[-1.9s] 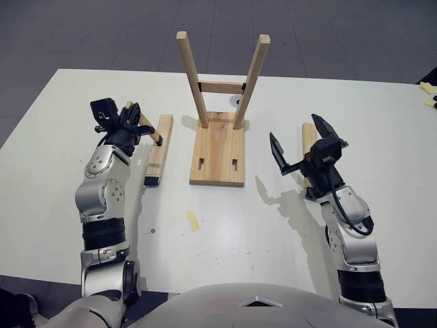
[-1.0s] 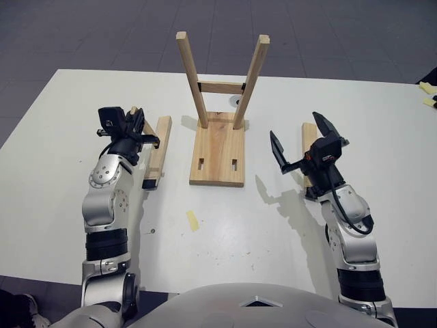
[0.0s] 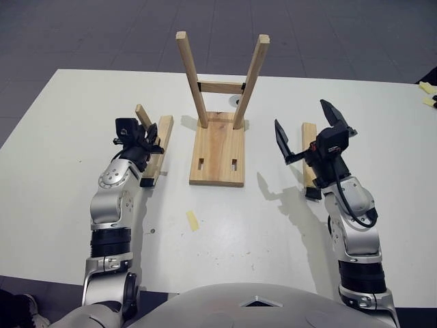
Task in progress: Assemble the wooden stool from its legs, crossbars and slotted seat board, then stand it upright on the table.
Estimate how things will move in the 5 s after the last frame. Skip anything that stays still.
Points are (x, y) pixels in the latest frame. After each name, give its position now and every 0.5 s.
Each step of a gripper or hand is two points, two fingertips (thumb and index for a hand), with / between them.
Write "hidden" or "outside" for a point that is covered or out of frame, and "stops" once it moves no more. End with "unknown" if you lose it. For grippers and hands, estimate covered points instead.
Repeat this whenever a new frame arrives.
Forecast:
left gripper: (141, 126)/(155, 123) (128, 84)/(155, 81) (115, 47)/(154, 44) (106, 32)/(146, 29) (124, 64)/(161, 62) (117, 40)/(159, 38) (117, 39)/(159, 38) (127, 64)/(164, 63) (123, 61)/(161, 60) (110, 40)/(153, 41) (120, 79)/(159, 80)
right gripper: (275, 119)/(321, 100) (272, 121)/(316, 102) (270, 123)/(313, 104) (270, 122)/(313, 103) (272, 121)/(316, 102) (272, 120)/(317, 102) (272, 121)/(316, 102) (271, 121)/(315, 102) (271, 121)/(316, 101) (272, 118)/(317, 99) (277, 118)/(323, 100)

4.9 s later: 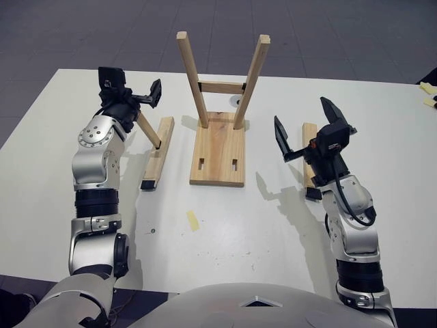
wooden leg with black tip: (158, 154) (158, 154) (158, 154) (157, 153) (155, 143) (194, 117) (243, 89) (267, 86) (271, 93) (271, 95) (275, 104)
short wooden crossbar: (148, 129) (151, 129) (152, 129) (149, 128) (145, 120) (177, 96) (218, 69) (239, 68) (245, 78) (247, 81) (252, 91)
left gripper: (122, 79)/(160, 79) (115, 76)/(156, 82) (125, 107)/(163, 117) (137, 150)/(166, 156) (140, 150)/(157, 155) (173, 126)/(186, 137) (214, 98)/(225, 117) (233, 94)/(243, 117) (237, 100)/(247, 124) (237, 102)/(247, 125) (205, 93)/(223, 111)
right gripper: (275, 115)/(321, 97) (284, 126)/(330, 112) (288, 131)/(336, 118) (288, 130)/(335, 117) (290, 126)/(337, 114) (289, 109)/(328, 105) (287, 89)/(315, 94) (295, 67)/(307, 78) (303, 57)/(306, 69) (303, 61)/(306, 71) (305, 73)/(309, 81)

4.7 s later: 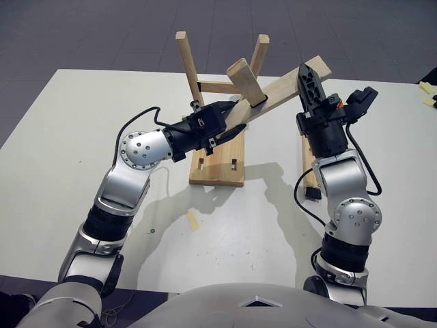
wooden seat board with two legs attached: (220, 123) (219, 124) (219, 124) (215, 126) (212, 129) (210, 131) (210, 131) (220, 123) (225, 122) stops
wooden leg with black tip: (270, 96) (278, 110) (286, 125) (291, 127) (281, 122) (273, 122) (270, 124) (280, 115) (290, 107) stops
short wooden crossbar: (247, 82) (255, 98) (263, 114) (264, 123) (248, 134) (240, 141) (238, 141) (249, 132) (264, 128) (263, 128) (260, 128)
left gripper: (237, 102)/(247, 125) (184, 87)/(208, 102) (132, 73)/(169, 79) (106, 66)/(151, 68) (118, 72)/(159, 75) (130, 77)/(169, 81) (142, 83)/(182, 89) (140, 82)/(179, 89) (133, 74)/(177, 85) (138, 74)/(183, 85) (139, 84)/(183, 93)
right gripper: (302, 64)/(305, 72) (307, 79)/(312, 86) (313, 95)/(319, 100) (314, 98)/(323, 101) (292, 93)/(310, 95) (276, 96)/(296, 95) (272, 99)/(292, 97) (286, 84)/(305, 84) (307, 44)/(330, 45) (311, 10)/(343, 10) (346, 12)/(381, 12)

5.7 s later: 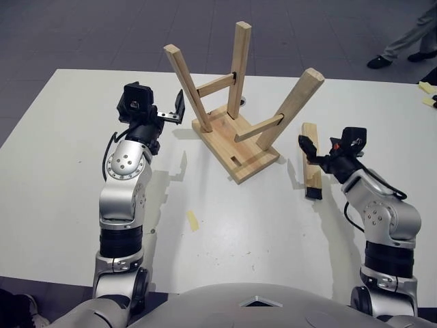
wooden seat board with two legs attached: (225, 120) (225, 120) (225, 120) (225, 120) (225, 120) (225, 120) (225, 120) (225, 120) (227, 120) (221, 120) (216, 121)
wooden leg with black tip: (289, 109) (289, 109) (289, 109) (289, 109) (289, 109) (289, 109) (289, 109) (289, 109) (292, 109) (266, 121) (240, 133)
short wooden crossbar: (259, 128) (259, 128) (259, 128) (259, 128) (259, 128) (259, 128) (259, 128) (259, 128) (260, 128) (233, 131) (205, 134)
slotted wooden leg with black tip: (311, 161) (313, 160) (306, 133) (287, 67) (242, 50) (224, 65) (223, 67) (167, 29) (178, 89) (157, 77) (136, 66)
left gripper: (137, 82)/(182, 90) (135, 87)/(180, 95) (145, 72)/(189, 78) (172, 27)/(215, 29) (206, 0)/(244, 0) (201, 12)/(226, 6) (192, 19)/(208, 9) (106, 0)/(130, 0) (168, 64)/(190, 68) (142, 50)/(165, 51) (115, 37)/(139, 35)
right gripper: (300, 136)/(331, 138) (304, 158)/(328, 158) (299, 149)/(321, 143) (279, 93)/(307, 78) (251, 96)/(277, 74) (245, 115)/(266, 93) (246, 114)/(268, 92) (331, 0)/(358, 0) (312, 58)/(352, 53) (275, 92)/(306, 80) (239, 125)/(260, 107)
human hand on the left: outside outside outside outside outside outside (40, 17)/(33, 34) (37, 29)/(33, 40) (41, 33)/(39, 56) (43, 35)/(41, 57) (45, 37)/(43, 58)

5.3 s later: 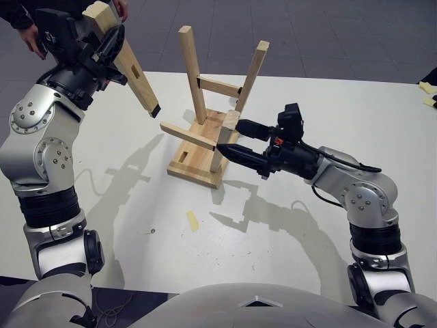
wooden seat board with two legs attached: (212, 122) (215, 125) (217, 124) (217, 124) (217, 124) (222, 124) (241, 127) (246, 126) stops
wooden leg with black tip: (225, 140) (216, 144) (224, 141) (228, 140) (228, 140) (233, 141) (253, 145) (255, 144) stops
short wooden crossbar: (188, 136) (182, 135) (189, 134) (193, 135) (193, 135) (197, 135) (216, 136) (220, 134) stops
slotted wooden leg with black tip: (123, 59) (151, 70) (153, 80) (142, 79) (133, 74) (144, 78) (159, 84) (181, 107) (180, 110) (184, 110) (186, 110)
left gripper: (100, 29)/(124, 25) (132, 40)/(155, 40) (137, 52)/(158, 52) (126, 51)/(148, 51) (116, 46)/(138, 45) (128, 50)/(150, 49) (143, 56)/(163, 55) (163, 76)/(180, 76) (161, 79)/(180, 80) (166, 79)/(185, 80) (171, 79)/(189, 80)
right gripper: (216, 146)/(233, 123) (212, 147)/(225, 131) (241, 149)/(248, 139) (242, 147)/(251, 134) (220, 138)/(235, 117) (217, 133)/(228, 117) (238, 136)/(251, 121) (242, 133)/(254, 119) (242, 133)/(255, 118) (244, 134)/(256, 120) (244, 136)/(256, 121)

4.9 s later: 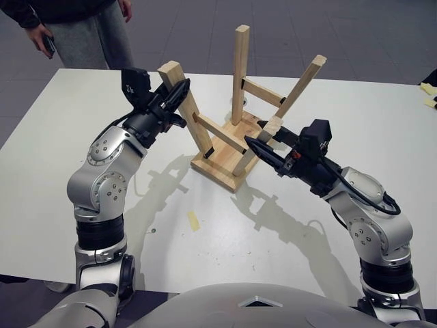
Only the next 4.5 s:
wooden seat board with two legs attached: (249, 125) (245, 125) (244, 125) (260, 131) (296, 159) (296, 159) (296, 159) (293, 158) (281, 149) (240, 119)
wooden leg with black tip: (257, 146) (254, 144) (253, 144) (268, 156) (293, 194) (294, 194) (295, 195) (299, 195) (291, 178) (260, 134)
short wooden crossbar: (221, 133) (218, 133) (218, 133) (233, 140) (258, 167) (259, 169) (259, 170) (260, 173) (253, 162) (226, 131)
slotted wooden leg with black tip: (186, 109) (186, 110) (188, 111) (204, 115) (234, 134) (235, 135) (235, 137) (233, 140) (225, 133) (195, 111)
left gripper: (171, 79)/(189, 79) (171, 81)/(190, 82) (175, 82)/(192, 83) (194, 85)/(212, 88) (231, 102)/(247, 109) (231, 105)/(248, 113) (231, 109)/(249, 116) (229, 112)/(247, 119) (218, 107)/(236, 110) (180, 87)/(199, 85)
right gripper: (244, 136)/(257, 122) (240, 136)/(252, 120) (250, 115)/(261, 101) (290, 55)/(302, 45) (250, 128)/(268, 105) (283, 70)/(300, 57) (316, 12)/(332, 10) (333, 0)/(351, 0) (339, 0)/(362, 0) (339, 0)/(367, 0)
human hand on the left: (53, 37)/(51, 58) (51, 38)/(49, 59) (50, 38)/(49, 60) (53, 36)/(52, 58) (51, 37)/(50, 58) (52, 37)/(50, 58) (52, 37)/(50, 59) (52, 37)/(51, 59) (50, 37)/(49, 59) (44, 40)/(43, 61)

